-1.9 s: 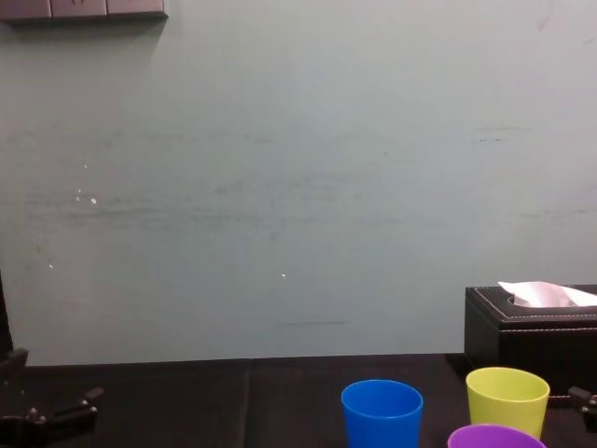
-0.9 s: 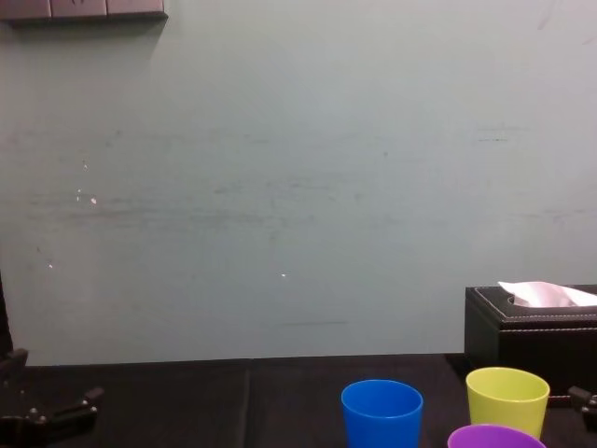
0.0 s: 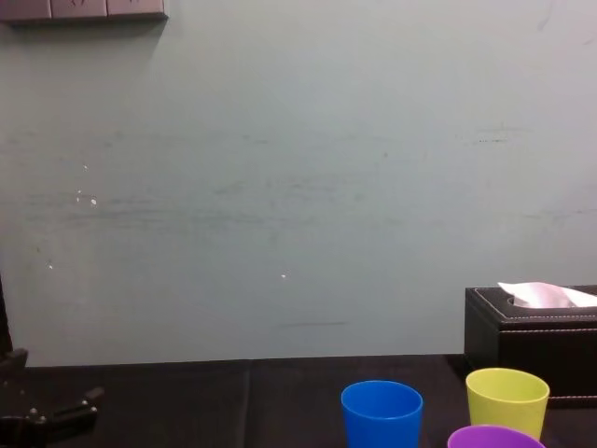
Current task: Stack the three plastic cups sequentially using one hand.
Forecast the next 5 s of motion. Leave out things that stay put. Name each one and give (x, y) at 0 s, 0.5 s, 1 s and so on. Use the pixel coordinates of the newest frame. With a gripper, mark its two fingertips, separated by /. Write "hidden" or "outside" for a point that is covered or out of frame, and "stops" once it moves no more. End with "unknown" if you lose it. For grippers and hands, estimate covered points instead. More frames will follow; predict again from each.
purple plastic cup: (493, 446) (493, 446) (493, 446) (495, 446) (494, 446) (493, 446) (494, 446) (472, 413) (443, 369) (415, 326) (399, 341)
right gripper: outside outside outside outside (460, 446)/(536, 446) outside outside outside outside (369, 312)/(418, 288) (355, 327)/(403, 304)

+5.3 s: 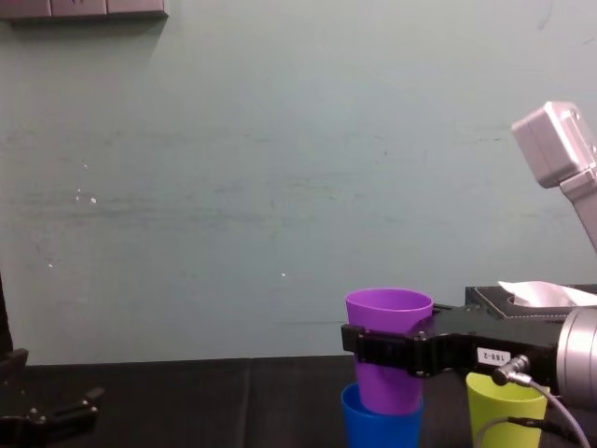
purple plastic cup: (389, 351) (387, 369) (383, 381) (382, 398) (381, 418) (381, 426) stops
right gripper: (346, 337)/(394, 314) (344, 357)/(391, 332) (340, 371)/(392, 340) (347, 361)/(405, 329) (358, 346)/(420, 313) (412, 376)/(478, 337) (535, 423)/(565, 384) (570, 435)/(591, 402) (535, 441)/(581, 411) (503, 443)/(569, 416) (487, 434)/(553, 406)

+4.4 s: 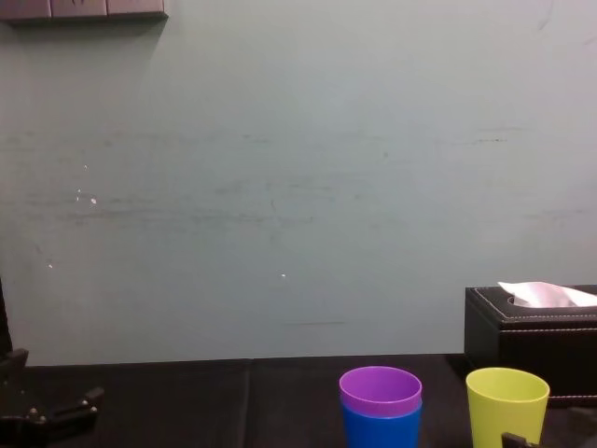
yellow-green plastic cup: (506, 425) (506, 425) (506, 425) (506, 425) (504, 424) (503, 414) (497, 354) (465, 278) (435, 291) (405, 303) (388, 316)
right gripper: (506, 445)/(573, 418) (490, 436)/(556, 408) (474, 427)/(539, 399) (462, 425)/(529, 396) (464, 422)/(523, 398) (466, 410)/(518, 390) (460, 349)/(512, 329) (428, 269)/(477, 254) (398, 281)/(448, 266) (369, 292)/(418, 277) (351, 304)/(401, 289)

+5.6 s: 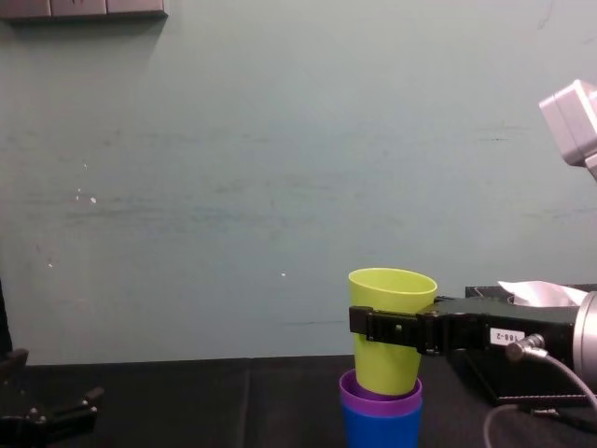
yellow-green plastic cup: (390, 330) (385, 343) (382, 356) (378, 369) (381, 413) stops
right gripper: (354, 319)/(403, 303) (349, 334)/(398, 316) (346, 349)/(395, 329) (342, 364)/(391, 342) (337, 367)/(399, 341) (366, 352)/(432, 329) (439, 351)/(515, 334) (484, 387)/(565, 373) (485, 395)/(565, 381) (486, 402)/(566, 389) (486, 402)/(566, 389)

